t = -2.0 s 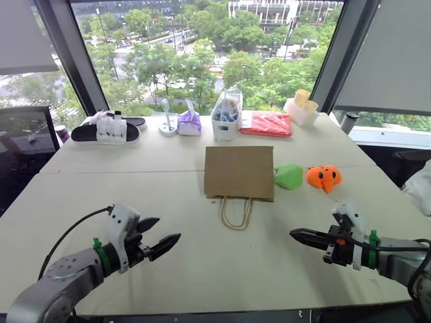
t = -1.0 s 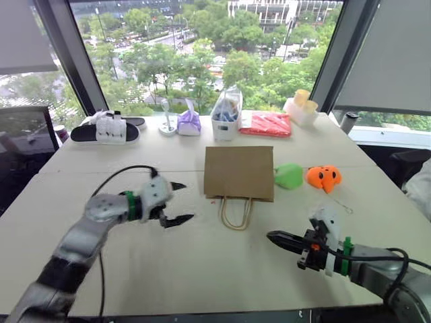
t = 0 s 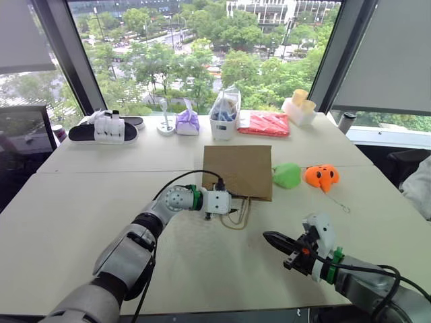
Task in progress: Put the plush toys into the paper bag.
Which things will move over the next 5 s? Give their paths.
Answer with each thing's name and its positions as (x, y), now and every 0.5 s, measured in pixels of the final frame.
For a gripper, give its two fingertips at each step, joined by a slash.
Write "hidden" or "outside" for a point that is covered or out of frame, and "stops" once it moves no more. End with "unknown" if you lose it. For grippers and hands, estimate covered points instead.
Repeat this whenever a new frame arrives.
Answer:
brown paper bag: (238, 173) (240, 169) (242, 177) (225, 188) (201, 198) (197, 199) (198, 202) (198, 202) (197, 201) (198, 201) (200, 203)
green plush toy: (286, 176) (282, 174) (279, 174) (280, 174) (279, 174) (279, 174) (277, 174) (278, 173) (280, 172) (267, 184) (229, 201)
orange plush toy: (321, 176) (317, 175) (311, 173) stops
left gripper: (240, 196)/(238, 210) (248, 175)/(245, 178) (251, 164)/(251, 166) (245, 160)/(244, 162) (236, 151)/(236, 153) (234, 164)/(234, 166) (233, 170)/(233, 172) (234, 174)/(234, 176) (231, 174)/(231, 176) (233, 171)/(233, 173) (236, 168)/(236, 170)
right gripper: (263, 235)/(264, 233) (243, 212)/(245, 210) (248, 190)/(250, 188) (233, 197)/(235, 194) (219, 203)/(221, 200) (218, 207)/(220, 204) (277, 178)/(282, 176) (266, 170)/(285, 164) (273, 171)/(283, 168) (264, 185)/(271, 178) (222, 201)/(227, 192)

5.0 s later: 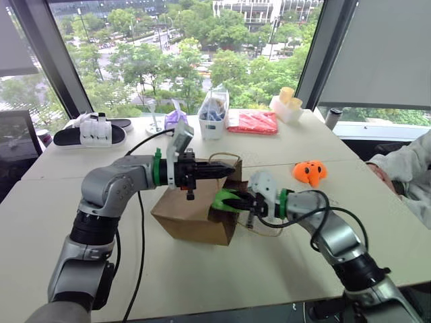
green plush toy: (229, 201) (226, 204) (222, 206) (220, 205) (217, 205) (215, 203) (215, 202) (214, 201) (214, 201) (215, 199) (219, 205)
orange plush toy: (310, 172) (311, 172) (310, 172) (310, 171) (310, 171) (310, 172) (306, 171) (308, 169) (309, 162) (267, 158) (261, 188)
left gripper: (236, 168)/(236, 170) (236, 168)/(236, 170) (237, 168)/(237, 170) (237, 165)/(237, 167) (238, 162)/(238, 164) (237, 161)/(237, 163) (240, 159)/(240, 161) (234, 155)/(234, 157) (234, 155)/(234, 157) (229, 158)/(229, 160) (234, 162)/(234, 164)
right gripper: (222, 201)/(227, 192) (225, 201)/(244, 178) (281, 157)/(305, 146) (290, 159)/(307, 151) (299, 161)/(310, 157) (295, 154)/(299, 152) (292, 154)/(313, 151) (300, 168)/(308, 166) (303, 165)/(308, 164) (269, 174)/(272, 171) (273, 201)/(275, 196)

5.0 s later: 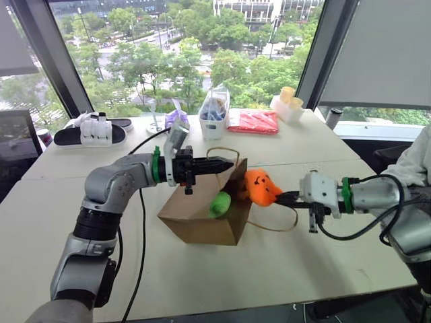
brown paper bag: (206, 204) (210, 205) (210, 204) (214, 207) (215, 205) (219, 200) (236, 191) (248, 188) (256, 198) (263, 207) (263, 207)
green plush toy: (219, 205) (222, 206) (223, 205) (226, 206) (227, 206) (231, 202) (242, 194) (252, 191) (258, 197) (263, 202) (263, 202)
orange plush toy: (261, 188) (246, 203) (235, 200) (241, 196) (241, 200) (243, 195) (250, 183) (256, 178) (261, 184) (266, 191) (266, 191)
left gripper: (234, 162)/(234, 164) (238, 162)/(238, 164) (243, 161)/(243, 164) (243, 161)/(243, 163) (240, 158)/(240, 160) (240, 152)/(240, 154) (240, 146)/(240, 148) (239, 145)/(240, 148) (236, 141)/(242, 150) (232, 137)/(243, 151) (212, 162)/(222, 173)
right gripper: (273, 201)/(275, 196) (261, 213)/(262, 209) (246, 205)/(248, 182) (277, 188)/(292, 158) (290, 221)/(306, 210) (291, 221)/(293, 220) (296, 181)/(298, 180) (298, 155)/(301, 154) (305, 157)/(309, 159) (312, 159)/(317, 163) (317, 203)/(321, 204)

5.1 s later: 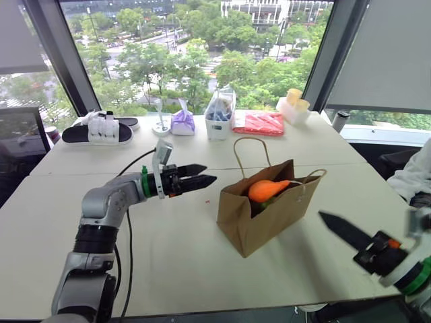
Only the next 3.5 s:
brown paper bag: (263, 207) (265, 207) (268, 208) (274, 209) (274, 202) (267, 192) (255, 192) (249, 190)
orange plush toy: (266, 191) (266, 191) (272, 192) (280, 193) (284, 186) (278, 177) (257, 180) (249, 176)
left gripper: (207, 167)/(218, 178) (220, 191)/(226, 209) (232, 198)/(236, 213) (245, 207)/(247, 214) (250, 196)/(251, 200) (241, 177)/(242, 182) (220, 180)/(222, 191) (185, 176)/(193, 201)
right gripper: (318, 212)/(322, 212) (258, 225)/(261, 223) (254, 218)/(256, 216) (251, 216)/(253, 214) (256, 215)/(258, 213) (269, 217)/(271, 216) (273, 221)/(275, 219) (281, 227)/(284, 225)

